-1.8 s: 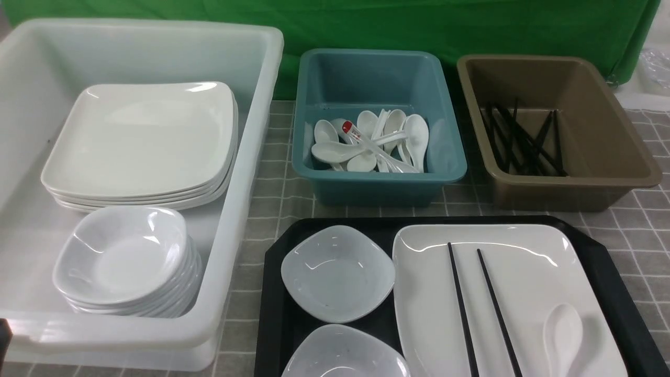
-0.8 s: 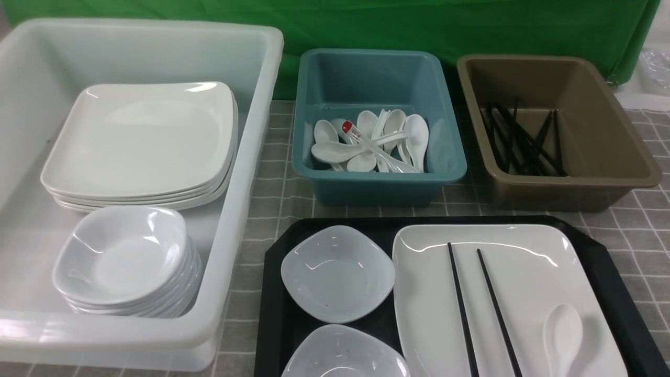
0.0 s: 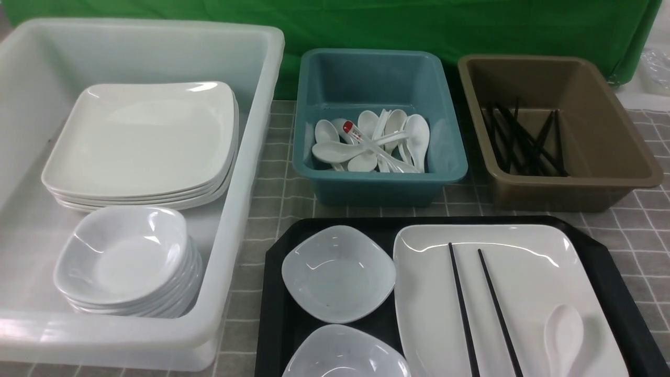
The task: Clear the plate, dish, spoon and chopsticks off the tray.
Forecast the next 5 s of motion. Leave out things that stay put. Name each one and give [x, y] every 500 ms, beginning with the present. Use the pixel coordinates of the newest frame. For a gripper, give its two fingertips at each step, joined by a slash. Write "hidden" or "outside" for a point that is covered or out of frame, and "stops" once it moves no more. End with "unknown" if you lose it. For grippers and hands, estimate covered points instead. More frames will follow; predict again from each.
black chopstick: [464, 317] [464, 317] [464, 317] [468, 317] [474, 317] [509, 198] [544, 79] [541, 104] [536, 132] [539, 141] [539, 141]
black chopstick: [500, 319] [500, 319] [500, 319] [494, 321] [483, 323] [516, 203] [549, 84] [547, 108] [535, 135] [532, 143] [532, 143]
white soup spoon: [562, 347] [562, 347] [562, 347] [562, 347] [562, 347] [562, 347] [562, 347] [562, 347] [562, 347] [562, 347] [545, 322]
robot's left gripper: outside [145, 188]/[147, 187] [268, 291]/[268, 291] [280, 313]/[280, 313] [280, 309]/[280, 309] [314, 229]/[314, 229] [346, 84]/[346, 84] [342, 175]/[342, 175] [341, 192]/[341, 192] [331, 237]/[331, 237] [330, 248]/[330, 248]
robot's right gripper: outside outside [521, 288]/[566, 283] [459, 314]/[514, 312] [469, 310]/[478, 310] [455, 245]/[465, 245] [557, 7]/[568, 9] [548, 61]/[558, 64] [557, 114]/[575, 117] [550, 359]/[595, 357] [539, 373]/[554, 373]

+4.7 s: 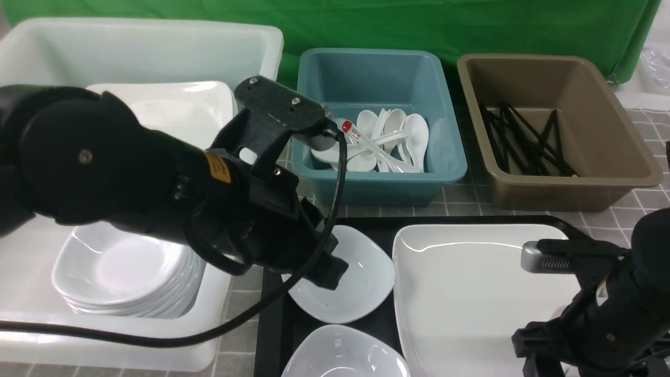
white soup spoon: [562, 347] [534, 306] [461, 50] [406, 136] stops
small white dish: [345, 373] [345, 373] [345, 373] [345, 373] [345, 373] [345, 373] [345, 373] [353, 355] [302, 258] [89, 202] [96, 233]
robot's left gripper: [329, 245]/[329, 245] [330, 248]/[330, 248] [343, 35]/[343, 35] [332, 199]/[333, 199] [293, 348]/[295, 350] [302, 337]/[330, 365] [306, 333]/[335, 359] [319, 348]/[327, 354] [251, 189]/[254, 190] [34, 179]/[37, 179] [53, 212]/[66, 211]
robot's right gripper: [530, 375]/[582, 376] [526, 328]/[541, 327] [443, 56]/[457, 57] [428, 122]/[454, 119] [503, 199]/[505, 198] [561, 284]/[563, 283] [560, 281]/[562, 280] [560, 280]/[561, 278] [529, 235]/[531, 233] [332, 239]/[333, 237] [265, 297]/[267, 295]

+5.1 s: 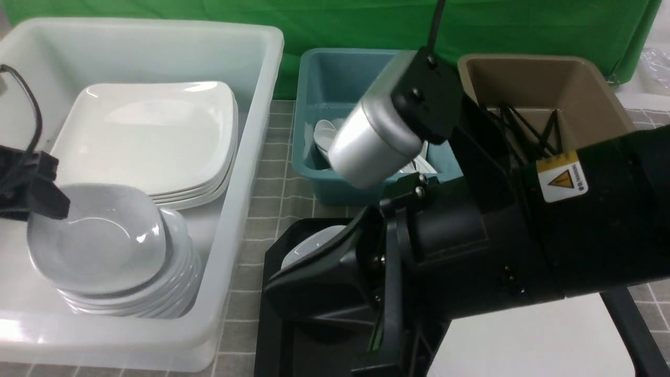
small white dish: [97, 239] [121, 251] stops
small white dish: [338, 273] [338, 273] [338, 273] [338, 272] [335, 263] [292, 240] [151, 146] [92, 227] [115, 245] stops
robot's left gripper: [44, 209]/[68, 206] [149, 116]/[154, 117] [382, 286]/[392, 298] [347, 291]/[373, 334] [360, 290]/[365, 298] [373, 251]/[375, 253] [205, 98]/[208, 99] [134, 205]/[137, 205] [124, 213]/[162, 224] [153, 162]/[200, 170] [408, 219]/[412, 221]
robot's right gripper: [273, 296]/[274, 293] [566, 179]/[568, 178] [651, 263]/[653, 262] [641, 266]/[643, 265] [627, 262]/[629, 262] [598, 234]/[600, 233] [481, 150]/[482, 149] [289, 205]/[290, 204] [330, 155]/[331, 154] [497, 118]/[500, 116] outside

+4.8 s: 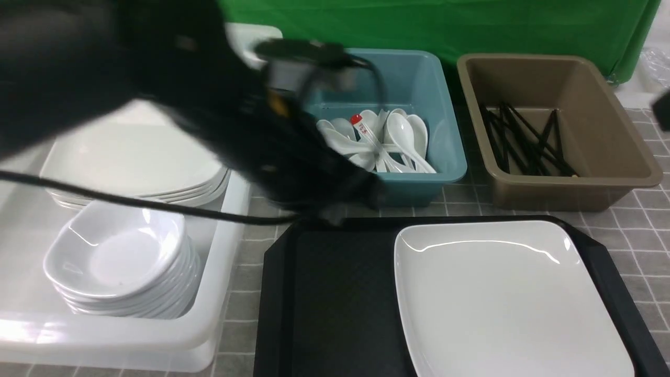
large white square plate: [507, 309] [507, 309] [512, 315] [497, 302] [424, 239] [241, 95] [92, 71] [124, 125] [133, 137] [139, 135] [139, 135]
robot's left gripper: [338, 212]/[340, 212] [404, 227]/[428, 238] [389, 241]/[425, 256] [415, 258]/[430, 262] [387, 129]/[391, 129] outside outside [27, 137]/[28, 134] outside/[31, 134] [60, 84]/[76, 82] [142, 133]/[142, 133]
robot's right gripper: [669, 118]/outside outside outside outside outside [505, 47]/[507, 46] outside outside [214, 4]/[217, 2] outside outside

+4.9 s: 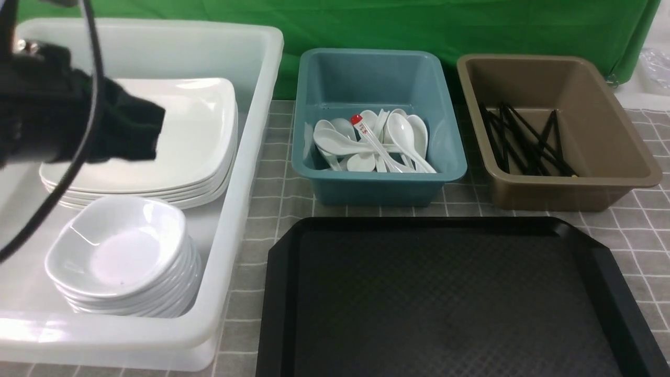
robot's left gripper: [154, 119]/[154, 119] [108, 234]/[108, 235] [65, 222]/[65, 222] [62, 222]/[62, 222] [12, 235]/[12, 235] [5, 325]/[5, 325] stops

